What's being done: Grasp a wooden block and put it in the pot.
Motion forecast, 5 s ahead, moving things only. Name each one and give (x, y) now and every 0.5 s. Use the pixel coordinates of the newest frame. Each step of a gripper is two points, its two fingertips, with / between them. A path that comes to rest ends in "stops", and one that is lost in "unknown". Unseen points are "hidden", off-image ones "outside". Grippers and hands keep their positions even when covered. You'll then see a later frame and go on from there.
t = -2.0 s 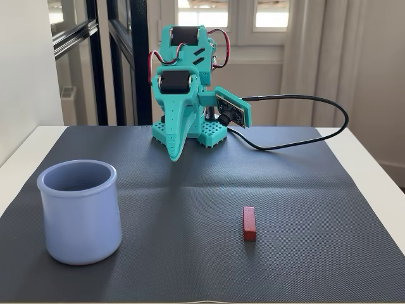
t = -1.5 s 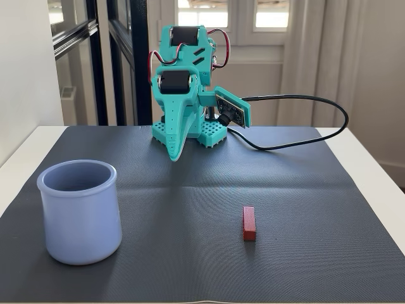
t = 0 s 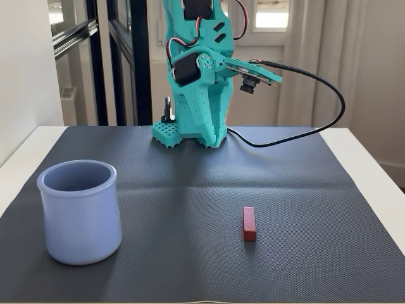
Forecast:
red wooden block: (249, 224) (249, 224) (249, 224) (249, 224) (249, 224) (249, 224) (249, 224) (249, 224) (249, 224) (258, 222) (230, 182)
gripper: (215, 146)/(214, 146) (252, 172)/(251, 172) (244, 190)/(243, 190) (238, 195)/(238, 195) (241, 211)/(241, 211) (259, 210)/(250, 211) (260, 215)/(231, 218) (266, 220)/(237, 224) (264, 225)/(241, 228) (264, 224)/(256, 225) (240, 181)/(232, 182)

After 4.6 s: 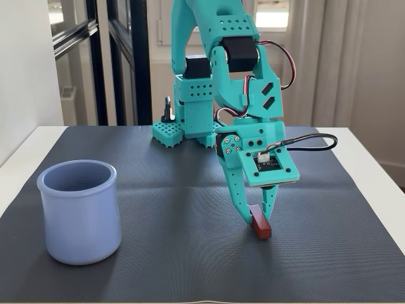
red wooden block: (260, 222) (223, 172) (136, 139) (107, 126) (92, 130) hidden hidden hidden hidden hidden hidden
gripper: (265, 221)/(257, 222) (224, 174)/(215, 174) (142, 144)/(134, 144) (112, 130)/(105, 130) (99, 140)/(91, 139) (91, 150)/(82, 149) (87, 148)/(84, 148) (119, 94)/(119, 94) (164, 131)/(164, 131) (169, 150)/(169, 149) (177, 152)/(177, 152)

